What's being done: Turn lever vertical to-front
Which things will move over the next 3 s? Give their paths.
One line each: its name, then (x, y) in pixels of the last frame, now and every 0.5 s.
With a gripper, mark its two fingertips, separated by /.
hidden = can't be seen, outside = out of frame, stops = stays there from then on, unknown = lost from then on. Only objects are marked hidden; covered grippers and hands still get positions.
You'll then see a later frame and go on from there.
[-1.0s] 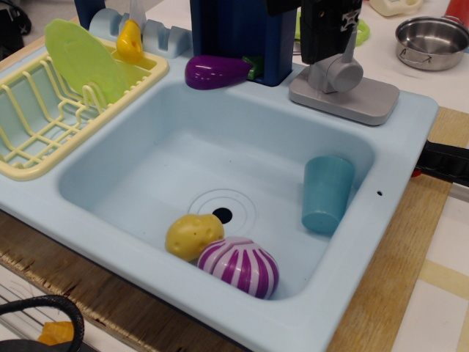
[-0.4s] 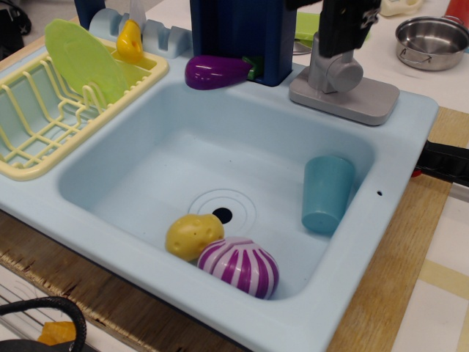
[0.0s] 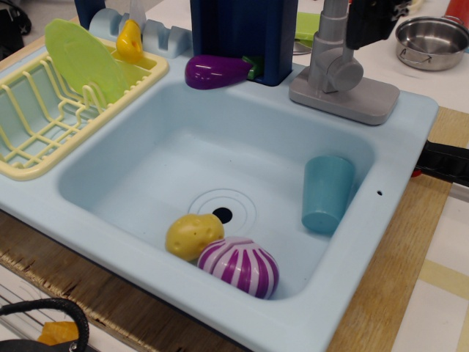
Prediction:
gray faucet lever: (346, 65) (346, 65) (346, 65) (340, 69) (338, 72) (335, 77) (333, 81)
black robot gripper: (353, 47)/(314, 0) (371, 59)/(333, 15) (363, 56)/(339, 29) (335, 60)/(323, 46) (325, 68)/(314, 56) (308, 88)/(297, 77) (300, 106)/(289, 95)

